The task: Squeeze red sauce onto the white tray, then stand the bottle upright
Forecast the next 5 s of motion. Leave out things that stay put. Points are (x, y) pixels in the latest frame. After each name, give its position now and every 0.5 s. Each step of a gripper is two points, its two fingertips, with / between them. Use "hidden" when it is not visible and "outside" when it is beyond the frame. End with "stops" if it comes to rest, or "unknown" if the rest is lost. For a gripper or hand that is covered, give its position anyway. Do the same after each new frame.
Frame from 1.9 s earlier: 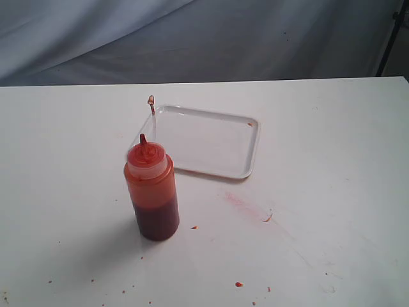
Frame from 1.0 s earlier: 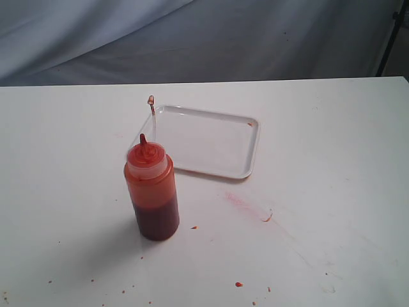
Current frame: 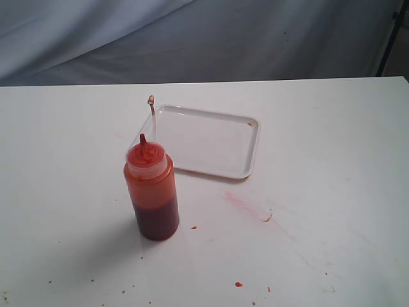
robot's left gripper: outside outside (5, 45)/(5, 45) (8, 50)/(9, 50) (37, 130)/(38, 130) (47, 157)/(63, 165) (27, 148)/(74, 143) (53, 156)/(97, 172) (119, 210)/(155, 241) (118, 198)/(151, 245) (114, 182)/(151, 221)

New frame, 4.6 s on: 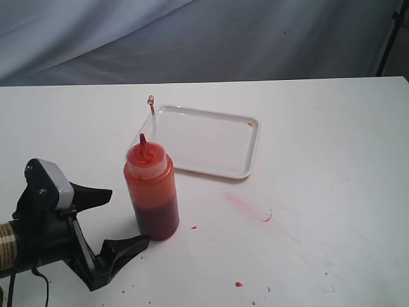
red sauce squeeze bottle: (152, 191) (152, 186) (151, 181) (151, 178) stops
robot's left gripper: (118, 197)/(151, 243) (115, 174)/(152, 211) (105, 160)/(145, 195) (127, 179)/(160, 218) (131, 177)/(163, 217) (131, 177)/(163, 217) (130, 178)/(162, 218) (127, 182)/(159, 222) (146, 187)/(174, 226) (152, 177)/(179, 214) (155, 171)/(183, 207)

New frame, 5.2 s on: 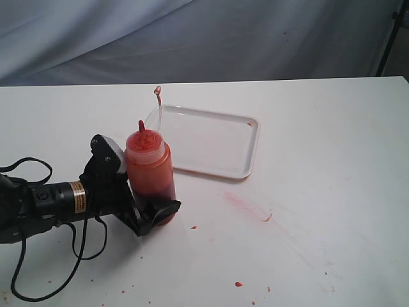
red sauce squeeze bottle: (151, 177) (151, 174) (151, 172) (151, 169) (152, 170) (153, 172) (154, 174) (155, 175) (157, 177) (159, 179) (152, 151)
robot's left gripper: (156, 171)/(184, 206) (156, 170)/(184, 205) (156, 171)/(183, 204) (162, 177)/(180, 202) (162, 177)/(180, 202) (164, 177)/(182, 204) (165, 177)/(182, 205) (165, 177)/(182, 205) (165, 177)/(182, 205) (171, 180)/(185, 213) (168, 159)/(182, 194)

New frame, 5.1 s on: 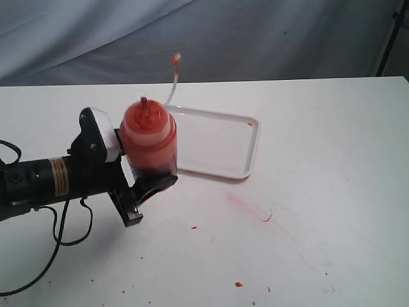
red sauce squeeze bottle: (150, 145) (134, 70) (121, 45) (129, 58) (137, 72) (143, 82) (161, 70) (161, 66) (159, 69) (166, 71) (167, 72)
robot's left gripper: (165, 146)/(181, 181) (141, 62)/(165, 100) (102, 53)/(124, 90) (113, 75)/(125, 111) (123, 56)/(126, 93) (129, 51)/(122, 86) (144, 33)/(130, 66) (160, 30)/(137, 56) (158, 30)/(134, 54) (172, 34)/(146, 58) (171, 33)/(146, 58)
robot's right gripper: outside outside (392, 44)/(392, 44) (372, 88)/(372, 88) (356, 80)/(356, 80) (288, 25)/(288, 25) (258, 15)/(281, 17) (208, 33)/(240, 27) (208, 88)/(232, 68) (193, 109)/(207, 78) (179, 101)/(196, 70)

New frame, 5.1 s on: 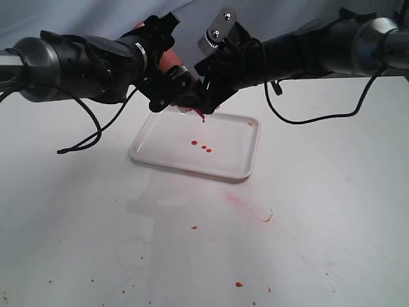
robot's right gripper: (176, 100)/(195, 72) (173, 105)/(197, 75) (164, 109)/(188, 73) (166, 107)/(192, 72) (164, 108)/(194, 78) (160, 106)/(190, 75) (164, 101)/(185, 80) (164, 101)/(185, 80) (159, 106)/(188, 76) (159, 106)/(189, 76) (163, 98)/(184, 78)

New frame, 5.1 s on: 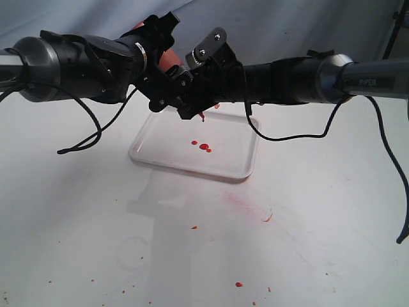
red sauce squeeze bottle: (167, 72) (167, 72) (167, 70) (166, 69) (166, 70) (166, 69) (163, 65) (162, 82) (155, 98) (157, 97) (155, 88)
robot's left gripper: (171, 33)/(145, 58) (171, 33)/(145, 58) (171, 32)/(144, 55) (172, 34)/(143, 54) (172, 34)/(143, 53) (172, 33)/(143, 53) (168, 32)/(140, 53) (150, 44)/(134, 76) (140, 75)/(139, 111) (137, 75)/(140, 114) (126, 71)/(134, 112)
robot's right gripper: (163, 98)/(184, 78) (163, 98)/(183, 78) (161, 98)/(181, 78) (155, 102)/(179, 75) (159, 98)/(178, 78) (159, 98)/(178, 78) (159, 104)/(187, 76) (219, 82)/(231, 73) (255, 101)/(255, 101) (249, 90)/(249, 90) (210, 108)/(220, 115)

